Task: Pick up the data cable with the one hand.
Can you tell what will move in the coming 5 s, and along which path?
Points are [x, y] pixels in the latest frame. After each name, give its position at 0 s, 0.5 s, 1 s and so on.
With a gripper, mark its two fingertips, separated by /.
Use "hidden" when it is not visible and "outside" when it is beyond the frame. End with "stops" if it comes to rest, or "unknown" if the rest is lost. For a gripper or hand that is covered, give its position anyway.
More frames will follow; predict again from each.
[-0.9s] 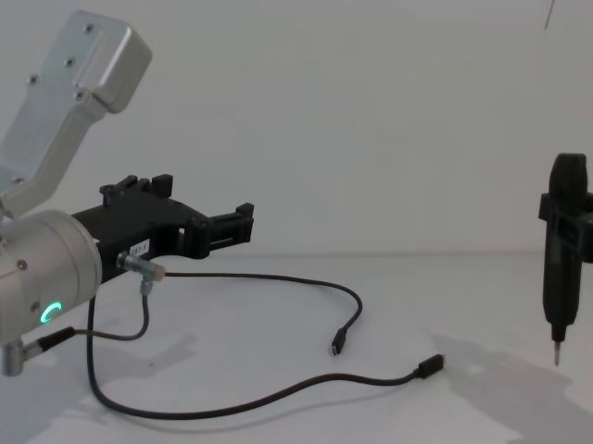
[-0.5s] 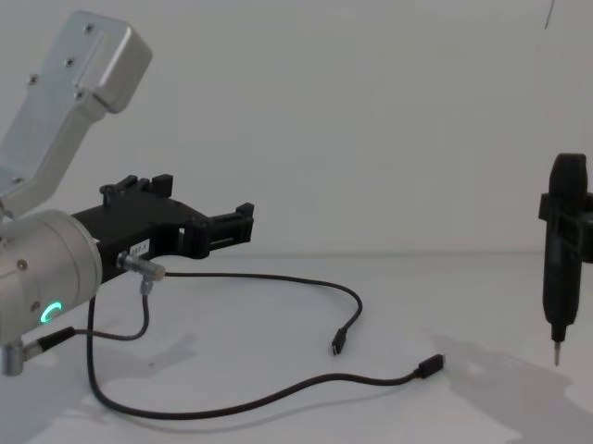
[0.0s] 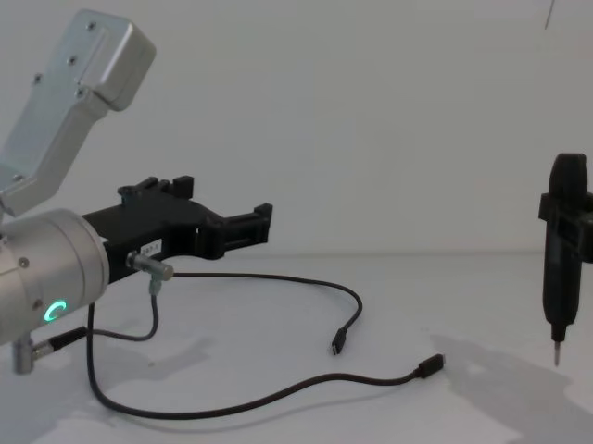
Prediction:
black data cable: [248, 343] [248, 343] [248, 343] [248, 343] [248, 343] [248, 343] [248, 343] [251, 339] [256, 333] [260, 316] [259, 307]
black test pen: [563, 250] [563, 250] [563, 250] [563, 250] [563, 250] [563, 250] [563, 250] [563, 250] [563, 250] [563, 250] [562, 237]
robot's left gripper: [196, 178]/[271, 208] [237, 198]/[306, 227] [278, 257]/[339, 288] [302, 314]/[355, 349] [310, 325]/[361, 361] [312, 348]/[359, 395] [321, 365]/[351, 397] [333, 380]/[340, 389] [340, 369]/[343, 373] [343, 310]/[346, 313] [338, 291]/[341, 294]

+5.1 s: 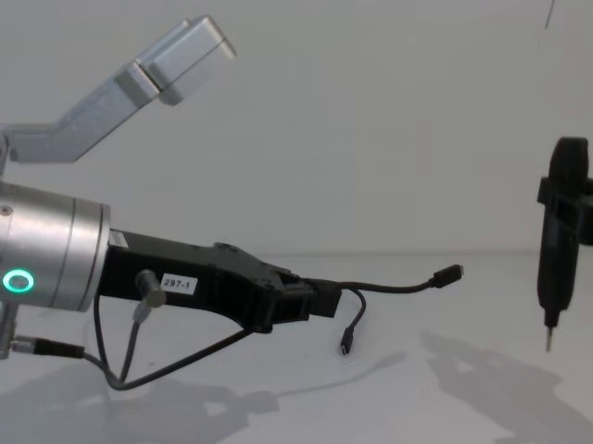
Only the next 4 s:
black test pen: [562, 234] [531, 195] [504, 169] [487, 146] [488, 139] [487, 135] [481, 131] [475, 148] [479, 157]
robot's right gripper: [547, 191]/[572, 188] [519, 149]/[544, 149] [492, 126]/[517, 127] [480, 104]/[505, 105] [481, 97]/[506, 98] [477, 93]/[502, 92] [469, 89]/[494, 89] [464, 106]/[488, 105] [467, 119]/[491, 119]

